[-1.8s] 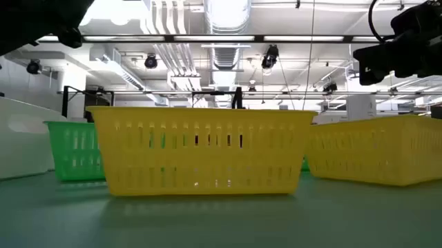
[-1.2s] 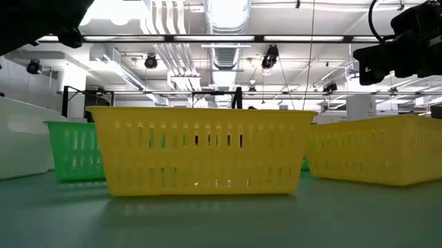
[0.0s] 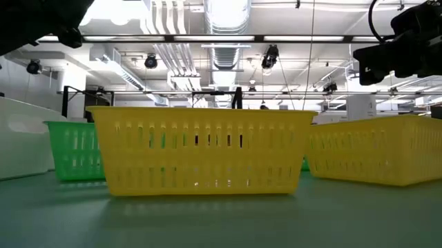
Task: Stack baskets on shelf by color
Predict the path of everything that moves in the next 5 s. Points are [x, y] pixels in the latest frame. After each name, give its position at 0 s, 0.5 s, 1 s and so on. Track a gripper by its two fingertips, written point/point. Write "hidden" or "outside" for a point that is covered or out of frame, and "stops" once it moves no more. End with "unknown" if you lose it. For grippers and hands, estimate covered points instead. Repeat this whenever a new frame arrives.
robot's left gripper: outside outside outside outside outside outside outside [186, 17]/[186, 17] [199, 29]/[199, 29] [208, 19]/[208, 19] [140, 45]/[140, 45]
robot's right gripper: [355, 70]/[355, 70] [355, 70]/[355, 70] [355, 70]/[355, 70] [355, 70]/[355, 70] [355, 68]/[355, 68] [354, 61]/[354, 61] [349, 36]/[349, 36] [351, 15]/[351, 15] [352, 4]/[352, 4] [338, 4]/[338, 4] [331, 12]/[331, 12]

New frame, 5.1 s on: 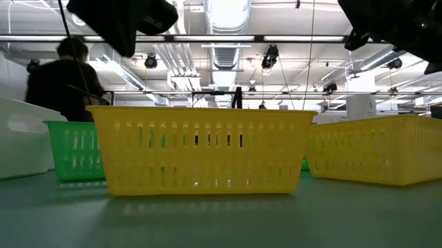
green slotted basket: [117, 151] [117, 151] [117, 151] [130, 150] [154, 137] [159, 90] [125, 114] [111, 128] [109, 130] stops
yellow slotted basket: [202, 150] [202, 150] [202, 150] [204, 150] [211, 149] stops
robot's left gripper: [131, 55]/[131, 55] [84, 82]/[46, 75] [89, 123]/[34, 117] [84, 135]/[52, 133] [120, 109]/[119, 109] [170, 48]/[170, 48] [131, 108]/[131, 108] [125, 116]/[124, 117] [117, 111]/[115, 113] [154, 105]/[154, 106] [131, 120]/[131, 120]
robot's right gripper: [331, 12]/[331, 12] [330, 16]/[330, 16] [329, 18]/[329, 18] [329, 18]/[329, 18] [329, 18]/[329, 18] [329, 18]/[329, 18] [329, 18]/[329, 18] stops

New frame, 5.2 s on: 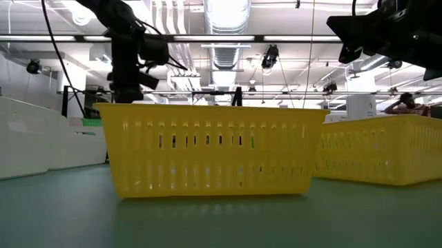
white plastic bin: [70, 142] [70, 142] [70, 142] [70, 142] [70, 142] [70, 142] [70, 142] [70, 142] [70, 142] [79, 126] [93, 99]
robot's left gripper: [124, 118]/[124, 119] [119, 122]/[119, 122] [113, 119]/[113, 119] [111, 113]/[111, 114] [162, 37]/[161, 37] [145, 45]/[144, 45] [40, 103]/[39, 103] [26, 99]/[13, 92] [22, 118]/[8, 113] [21, 124]/[9, 121] [22, 114]/[22, 114]
robot's right gripper: [328, 22]/[328, 22] [328, 22]/[328, 22] [328, 22]/[328, 22] [328, 22]/[328, 22] [327, 22]/[327, 22] [299, 9]/[299, 9] [282, 25]/[282, 25] [283, 27]/[283, 27] [283, 31]/[283, 31] stops

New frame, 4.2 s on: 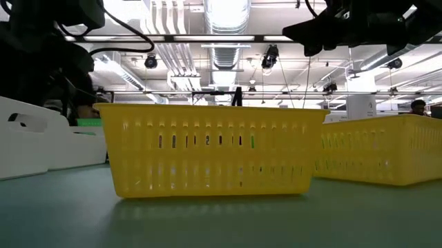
white plastic bin: [70, 142] [84, 115] [99, 88] [113, 61] [136, 89] [159, 118] [157, 119] [155, 125] stops
robot's left gripper: [22, 125]/[7, 120] [16, 123]/[14, 122] [43, 83]/[43, 83] [111, 18]/[111, 18] [153, 78]/[153, 78] [165, 103]/[165, 103] [161, 108]/[161, 108] [156, 113]/[156, 113] [159, 109]/[157, 111] [158, 99]/[156, 99] [155, 108]/[155, 108]
robot's right gripper: [283, 31]/[283, 31] [283, 31]/[283, 31] [283, 32]/[283, 32] [283, 34]/[283, 34] [284, 37]/[284, 37] [284, 38]/[284, 38] [284, 41]/[284, 41] stops

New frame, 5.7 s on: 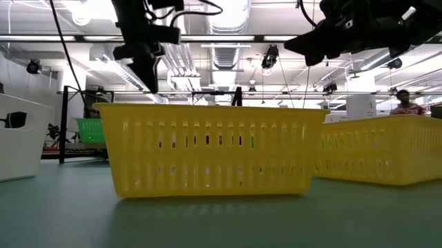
robot's left gripper: [156, 93]/[156, 93] [196, 64]/[196, 64] [192, 23]/[191, 23] [186, 24]/[186, 24] [186, 33]/[185, 33] [176, 29]/[176, 29] [156, 15]/[156, 15] [150, 5]/[150, 5] [152, 10]/[152, 10] stops
robot's right gripper: [285, 44]/[285, 44] [285, 44]/[285, 44] [278, 19]/[278, 19] [256, 25]/[256, 25] [247, 20]/[246, 21] [249, 32]/[239, 42] [305, 98]/[295, 103] [305, 110]/[293, 113] [264, 73]/[250, 76] [292, 82]/[264, 80] [303, 130]/[279, 128]

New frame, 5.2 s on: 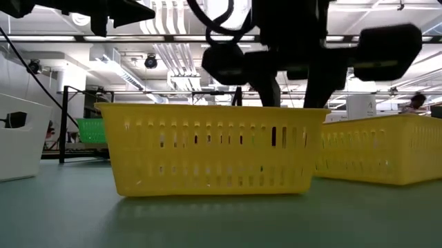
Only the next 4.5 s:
yellow slotted basket: [212, 149] [196, 94] [193, 65] [206, 88] [210, 116] [209, 122] [210, 127] [211, 131] stops
robot's left gripper: [152, 12]/[153, 12] [147, 11]/[147, 11] [132, 4]/[132, 4] [131, 6]/[131, 6] [131, 6]/[131, 6] [131, 6]/[132, 6] [133, 7]/[133, 7] [154, 16]/[155, 16] [196, 38]/[196, 38] [203, 108]/[203, 108]
robot's right gripper: [304, 149]/[283, 147] [231, 88]/[231, 88] [197, 52]/[197, 52] [210, 82]/[210, 82] [214, 119]/[214, 119] [212, 122]/[213, 122] [213, 102]/[214, 103] [227, 54]/[227, 54] [250, 28]/[250, 28] [274, 31]/[274, 31]

